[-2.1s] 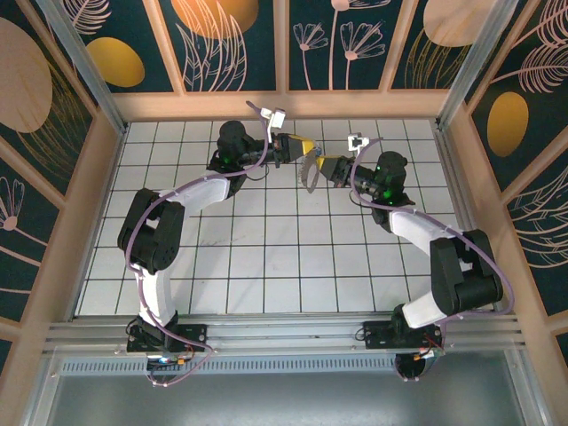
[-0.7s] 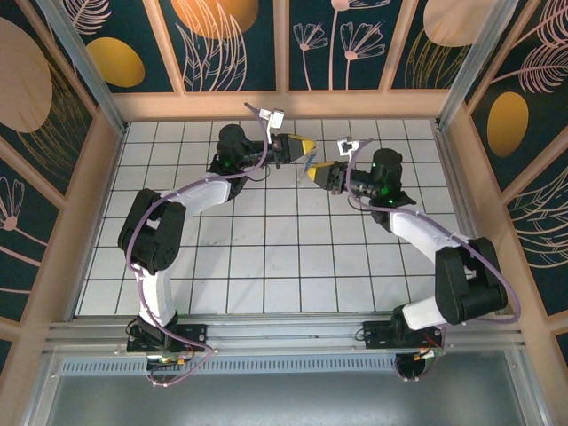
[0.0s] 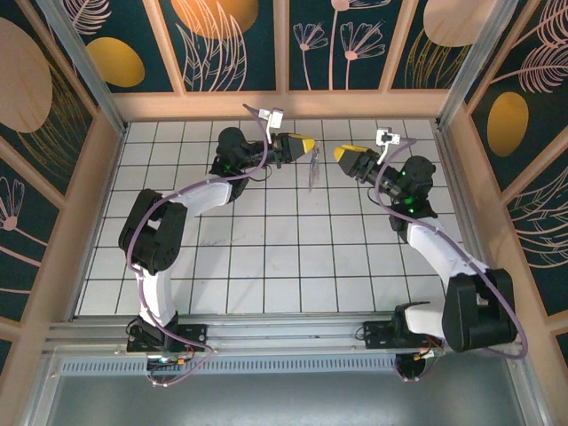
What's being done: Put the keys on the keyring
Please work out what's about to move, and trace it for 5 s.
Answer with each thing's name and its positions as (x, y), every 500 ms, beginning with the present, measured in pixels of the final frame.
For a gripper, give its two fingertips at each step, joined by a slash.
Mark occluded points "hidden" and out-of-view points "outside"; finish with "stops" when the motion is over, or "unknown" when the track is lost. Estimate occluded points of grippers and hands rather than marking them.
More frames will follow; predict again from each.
metal keyring holder: (314, 167) (312, 166) (309, 165) (308, 161) (309, 159) (309, 162) (310, 163) (310, 161) (309, 160) stops
robot's left gripper: (313, 142)/(314, 142) (309, 139)/(309, 139) (309, 137)/(309, 137) (309, 137)/(309, 137) (309, 138)/(309, 138) (310, 138)/(310, 138) (310, 138)/(310, 139) (298, 126)/(301, 128) (302, 117)/(304, 122) (306, 125)/(307, 128) (310, 129)/(311, 132)
robot's right gripper: (337, 149)/(343, 147) (334, 134)/(336, 136) (320, 131)/(321, 132) (317, 132)/(317, 133) (316, 137)/(316, 137) (316, 138)/(316, 139) (315, 140)/(315, 140) (322, 128)/(322, 128) (318, 132)/(318, 132) (316, 133)/(316, 133) (313, 133)/(313, 133)

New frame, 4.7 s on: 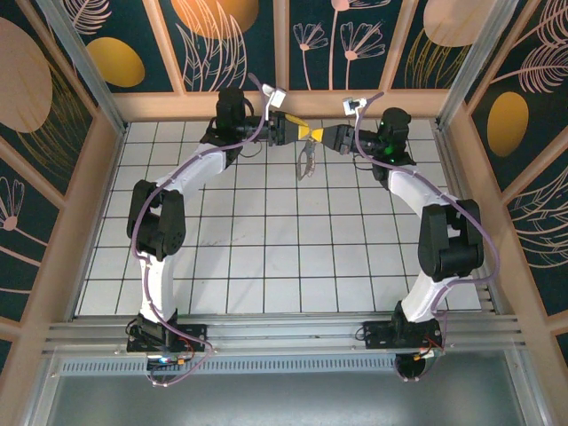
robot's left gripper: (307, 126)/(308, 130) (311, 130)/(311, 133) (310, 132)/(310, 132) (310, 143)/(310, 143) (306, 132)/(306, 132) (308, 132)/(308, 132) (309, 132)/(309, 133) (310, 133)/(310, 133) (311, 132)/(311, 132) (311, 132)/(311, 132) (306, 130)/(306, 130)
robot's right gripper: (314, 133)/(314, 133) (313, 133)/(313, 133) (313, 134)/(313, 134) (329, 136)/(331, 136) (328, 156)/(334, 156) (316, 156)/(324, 154) (312, 152)/(320, 150) (311, 149)/(312, 149) (306, 154)/(306, 154) (303, 154)/(303, 154) (324, 157)/(330, 155)

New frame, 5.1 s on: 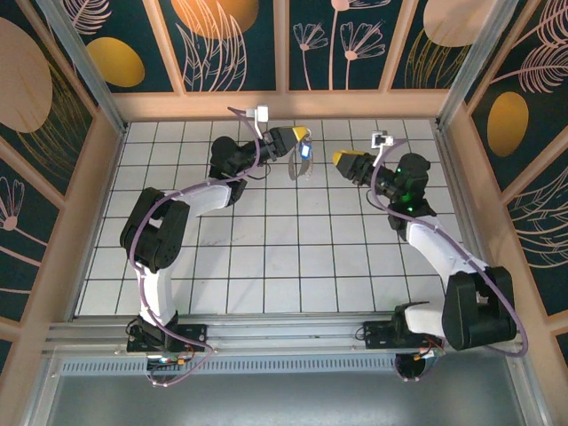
metal keyring holder: (301, 158) (301, 160) (301, 155) (300, 157) (299, 158) (300, 158) (301, 158) (313, 154) (311, 157) (304, 161) (306, 161)
robot's left gripper: (305, 130)/(305, 130) (306, 130)/(306, 130) (306, 128)/(306, 128) (306, 128)/(306, 128) (305, 127)/(305, 127) (305, 128)/(305, 128) (306, 129)/(307, 129) (299, 119)/(302, 120) (308, 115)/(311, 118) (311, 128)/(313, 130) (312, 130)/(313, 132)
robot's right gripper: (335, 154)/(340, 153) (338, 129)/(341, 130) (319, 128)/(320, 129) (313, 127)/(313, 128) (310, 128)/(310, 128) (311, 128)/(311, 128) (312, 129)/(312, 129) (320, 128)/(320, 128) stops

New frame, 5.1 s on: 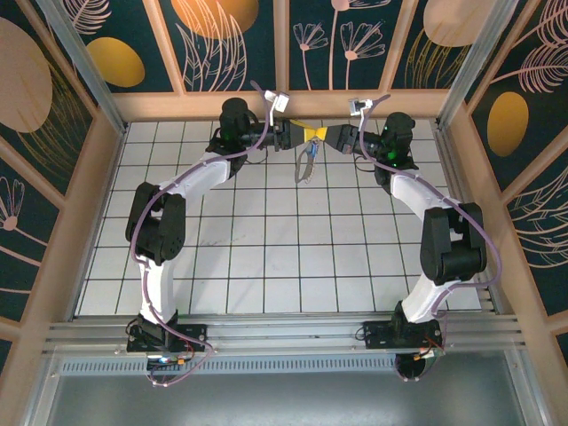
robot's right gripper: (318, 131)/(318, 131) (317, 132)/(317, 132) (318, 131)/(318, 131) (326, 133)/(328, 134) (335, 157)/(341, 158) (319, 153)/(326, 152) (314, 151)/(320, 150) (315, 151)/(315, 151) (307, 152)/(307, 152) (306, 153)/(309, 153) (330, 148)/(336, 148)

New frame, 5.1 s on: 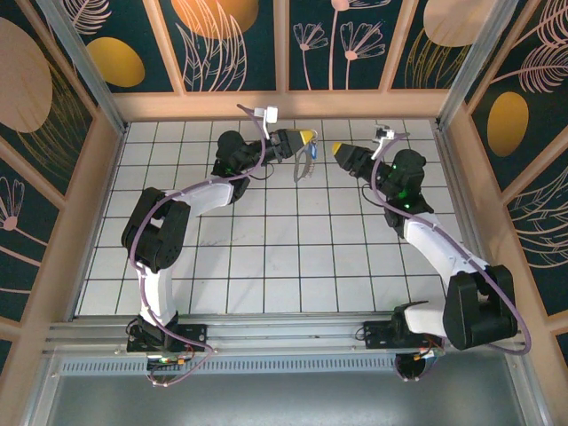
robot's left gripper: (311, 134)/(311, 134) (311, 136)/(311, 136) (311, 135)/(311, 135) (312, 135)/(312, 135) (310, 133)/(310, 133) (307, 131)/(309, 132) (305, 122)/(308, 124) (310, 130)/(313, 132) (311, 131)/(314, 132) (314, 131)/(316, 132) (316, 131)/(317, 132)
robot's right gripper: (335, 144)/(341, 145) (332, 128)/(334, 131) (320, 128)/(322, 130) (316, 130)/(316, 131) (314, 128)/(314, 128) (321, 129)/(321, 129) stops

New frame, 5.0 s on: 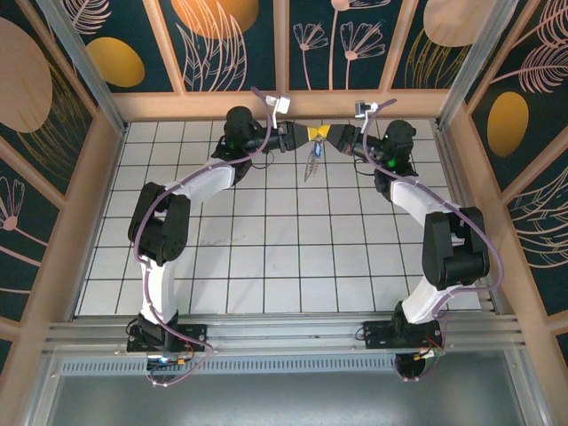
metal keyring holder: (312, 159) (312, 159) (317, 163) (314, 162) (313, 159) (312, 156) (303, 156) (295, 155) (304, 156) (311, 158) (312, 158)
robot's right gripper: (320, 129)/(320, 129) (320, 128)/(320, 129) (322, 127)/(323, 129) (341, 144)/(344, 147) (322, 160)/(328, 160) (315, 154)/(321, 152) (314, 154)/(314, 154) (308, 154)/(308, 154) (306, 156)/(307, 155) (325, 152)/(331, 150) (330, 136)/(335, 136)

